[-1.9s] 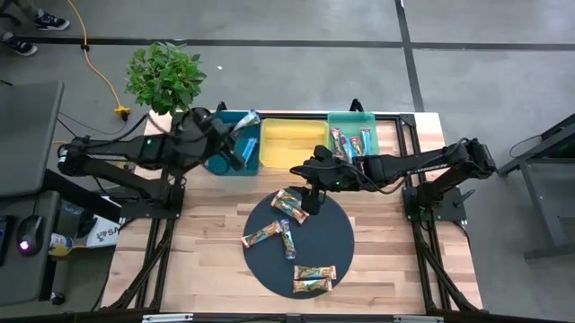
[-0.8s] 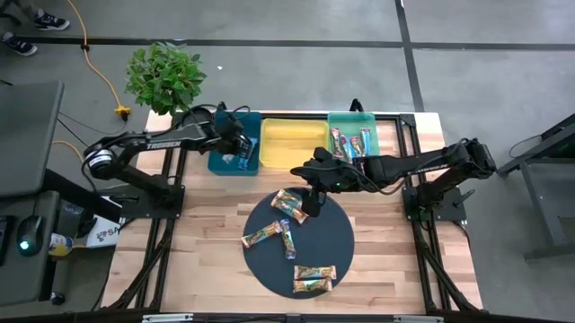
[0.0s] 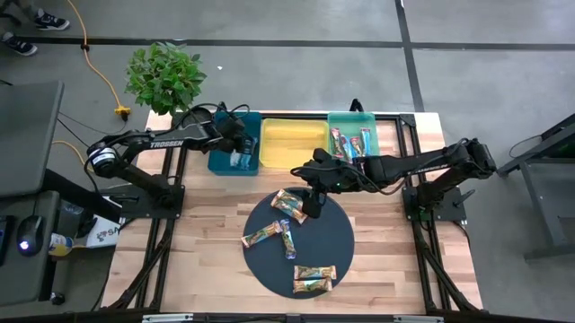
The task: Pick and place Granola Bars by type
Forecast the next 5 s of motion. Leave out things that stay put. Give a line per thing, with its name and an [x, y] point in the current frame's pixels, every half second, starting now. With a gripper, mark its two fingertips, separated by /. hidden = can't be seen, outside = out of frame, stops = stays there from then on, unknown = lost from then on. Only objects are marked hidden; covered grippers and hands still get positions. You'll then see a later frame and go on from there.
robot's left gripper: [238, 143]/[243, 144] [245, 139]/[253, 141] [254, 116]/[260, 120] [245, 154]/[244, 164] [235, 184]/[236, 197] [227, 186]/[229, 199] stops
robot's right gripper: [289, 191]/[293, 176] [290, 192]/[293, 177] [292, 192]/[295, 176] [307, 193]/[310, 177] [314, 225]/[318, 212] [289, 246]/[297, 236] [275, 235]/[281, 225] [284, 235]/[291, 225] [282, 235]/[292, 225] [279, 236]/[294, 225] [278, 250]/[292, 241]

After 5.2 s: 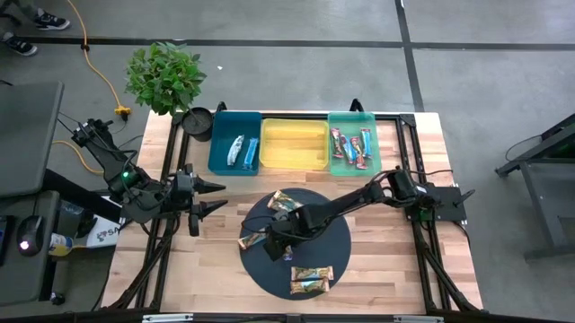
blue granola bar: [285, 240] [285, 240] [285, 239] [286, 239] [286, 239] [280, 228] [271, 209] [263, 193] [263, 185] stops
robot's left gripper: [226, 188]/[228, 201] [226, 188]/[228, 201] [226, 188]/[228, 201] [225, 188]/[228, 201] [225, 188]/[227, 201] [225, 188]/[228, 201] [225, 182]/[227, 195] [244, 178]/[243, 191] [254, 169]/[252, 181] [269, 174]/[267, 186] [269, 176]/[268, 184]
robot's right gripper: [277, 250]/[291, 240] [277, 249]/[292, 240] [281, 247]/[290, 241] [283, 247]/[288, 243] [285, 247]/[286, 246] [282, 240]/[283, 239] [269, 218]/[270, 217] [266, 200]/[267, 199] [269, 193]/[269, 192] [265, 190]/[265, 188] [265, 190]/[265, 188]

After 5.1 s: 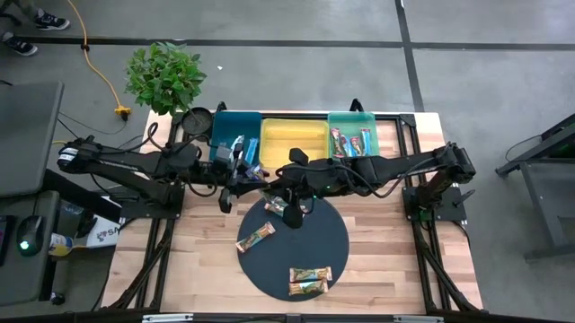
blue granola bar: [263, 183] [263, 183] [263, 183] [262, 170] [247, 143] [237, 135] [238, 142] [239, 148] [241, 151] stops
robot's left gripper: [269, 176]/[268, 183] [269, 178]/[268, 182] [269, 177]/[268, 182] [269, 167]/[269, 172] [251, 132]/[255, 135] [232, 117]/[235, 118] [237, 132]/[240, 131] [236, 140]/[239, 140] [236, 141]/[242, 142] [254, 137]/[259, 138] [269, 150]/[269, 154]
robot's right gripper: [265, 190]/[265, 188] [265, 192]/[265, 190] [265, 195]/[266, 186] [274, 192]/[278, 176] [291, 191]/[296, 176] [296, 192]/[301, 176] [297, 192]/[302, 176] [298, 191]/[304, 176] [299, 191]/[305, 175] [300, 191]/[305, 175] [301, 195]/[306, 180]

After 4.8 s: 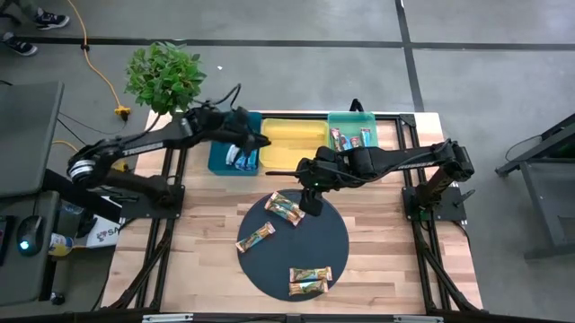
robot's left gripper: [267, 139]/[270, 142] [264, 169]/[263, 175] [259, 192]/[257, 201] [230, 198]/[228, 207] [224, 198]/[222, 208] [223, 201]/[221, 208] [219, 196]/[216, 202] [220, 193]/[218, 200] [226, 185]/[225, 189] stops
robot's right gripper: [300, 191]/[306, 176] [305, 212]/[306, 196] [322, 254]/[320, 236] [326, 281]/[324, 262] [314, 278]/[313, 260] [312, 286]/[311, 268] [313, 284]/[313, 267] [308, 283]/[307, 267] [304, 279]/[304, 263] [310, 284]/[310, 268] [306, 280]/[305, 264]

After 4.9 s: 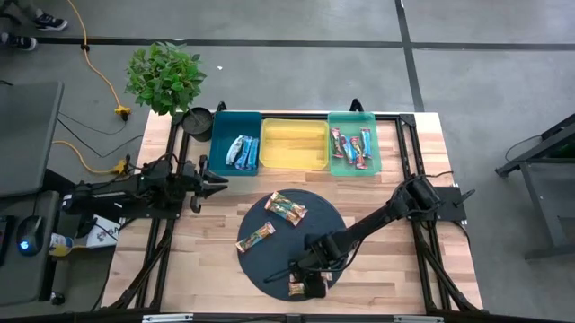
brown and green granola bar: [310, 274] hidden hidden hidden hidden [278, 210] [270, 177] [277, 160] [302, 142] [295, 123] [288, 114]
robot's right gripper: [306, 282]/[306, 266] [304, 279]/[303, 263] [304, 279]/[302, 265] [303, 275]/[303, 268] [300, 270]/[299, 265] [278, 233]/[278, 228] [266, 173]/[267, 168] [266, 161]/[266, 156] [298, 140]/[299, 135] [289, 118]/[290, 113] [280, 110]/[282, 107]

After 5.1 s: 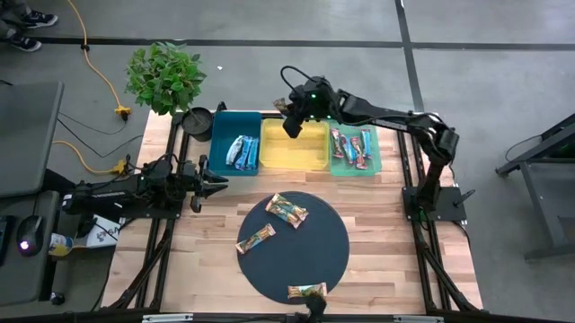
brown and green granola bar: [287, 113] [298, 129] [310, 145] [314, 149] stops
robot's right gripper: [281, 112]/[283, 109] [292, 119]/[295, 118] [306, 138]/[309, 137] [309, 145]/[312, 144] [305, 146]/[313, 142] [292, 132]/[297, 125] [297, 163]/[297, 151] [310, 230]/[306, 215] [313, 271]/[311, 256] [317, 286]/[314, 272] [316, 284]/[313, 269]

